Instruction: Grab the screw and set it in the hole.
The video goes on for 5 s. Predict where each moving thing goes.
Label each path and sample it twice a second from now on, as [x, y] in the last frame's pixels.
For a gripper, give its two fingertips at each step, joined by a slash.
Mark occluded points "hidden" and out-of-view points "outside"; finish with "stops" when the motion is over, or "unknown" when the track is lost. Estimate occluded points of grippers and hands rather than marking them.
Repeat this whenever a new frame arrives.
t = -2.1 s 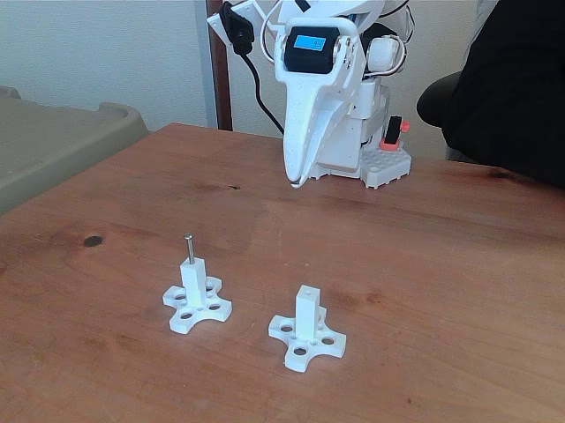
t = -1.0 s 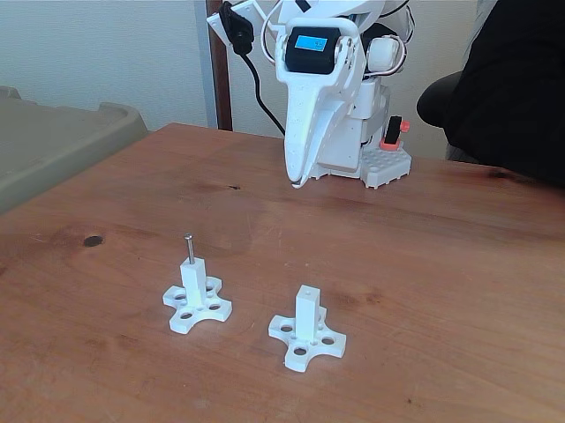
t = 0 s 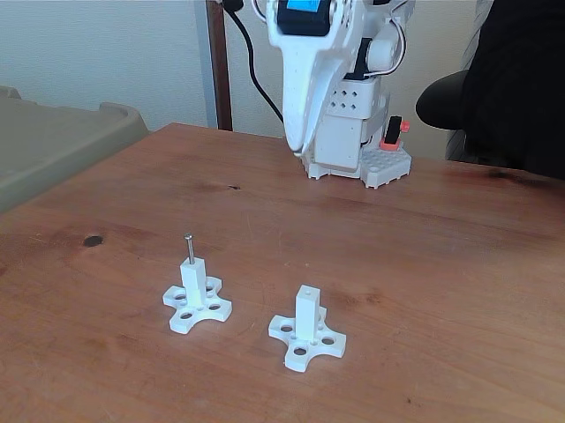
gripper: [296, 156]/[296, 156] [262, 136]/[262, 136] [235, 153]/[235, 153] [203, 157]/[199, 158] [198, 174]/[183, 177] [193, 203]/[175, 209] [186, 210]/[167, 218] [191, 224]/[172, 233] [193, 229]/[172, 239] stops

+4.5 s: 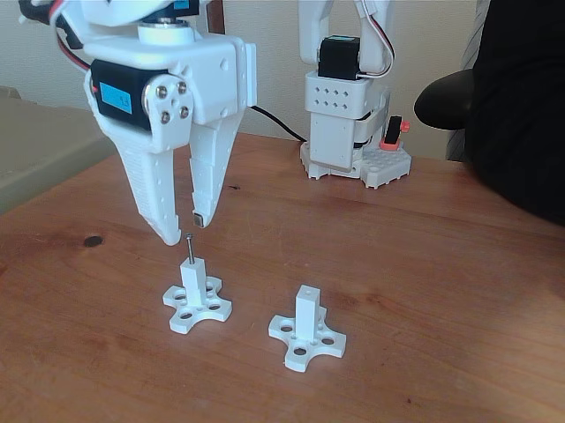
gripper: [192, 231]/[172, 242] [192, 232]/[172, 242] [195, 242]/[175, 253] [196, 245]/[176, 256] [198, 248]/[179, 260] [191, 249]/[170, 261] [193, 250]/[176, 259] [194, 252]/[178, 262] [195, 253]/[183, 260] [189, 255]/[177, 262] [189, 254]/[185, 256]

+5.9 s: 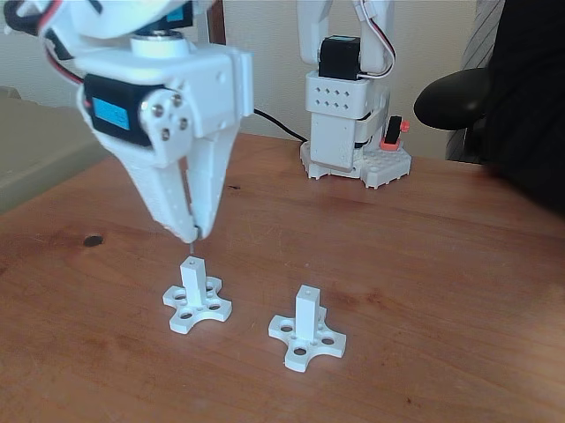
silver screw: [192, 240] [246, 249] [300, 259] [309, 266] [308, 270] [308, 274] [307, 278] [307, 279] [307, 279] [309, 277] [311, 276]
gripper: [186, 242]/[184, 243] [264, 222]/[262, 223] [317, 256]/[317, 258] [315, 268]/[314, 269] [314, 273]/[314, 274] [314, 277]/[313, 278] [314, 279]/[314, 280] [313, 285]/[313, 286] [314, 284]/[313, 285] [318, 281]/[317, 282] [321, 280]/[320, 281]

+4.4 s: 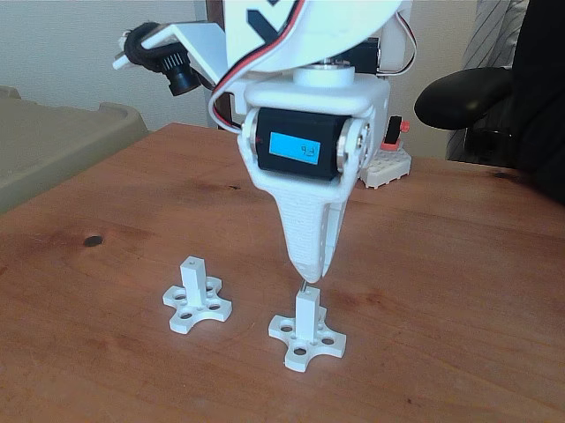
gripper: [315, 281]/[315, 281] [321, 280]/[320, 281] [320, 283]/[320, 283] [320, 284]/[319, 284] [319, 286]/[319, 287] [319, 287]/[319, 287] [320, 287]/[319, 287] [326, 284]/[325, 285] [326, 284]/[325, 284] [325, 286]/[325, 287] [317, 285]/[316, 286]

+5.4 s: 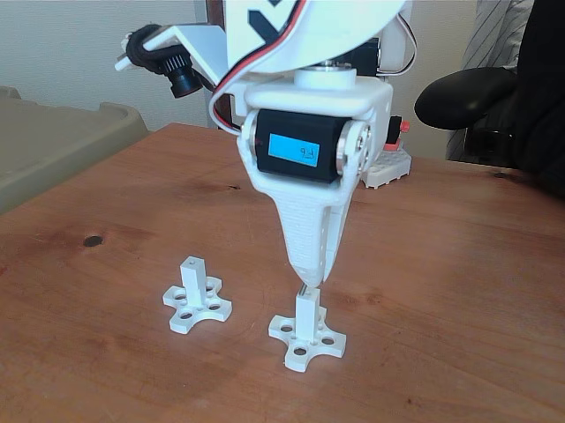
gripper: [316, 287]/[315, 288] [325, 286]/[324, 287] [325, 285]/[324, 286] [324, 292]/[324, 293] [316, 288]/[312, 293] [313, 288]/[307, 297] [296, 279]/[286, 291] [274, 219]/[274, 219] [291, 187]/[291, 187] [303, 192]/[303, 192] [297, 181]/[297, 181]

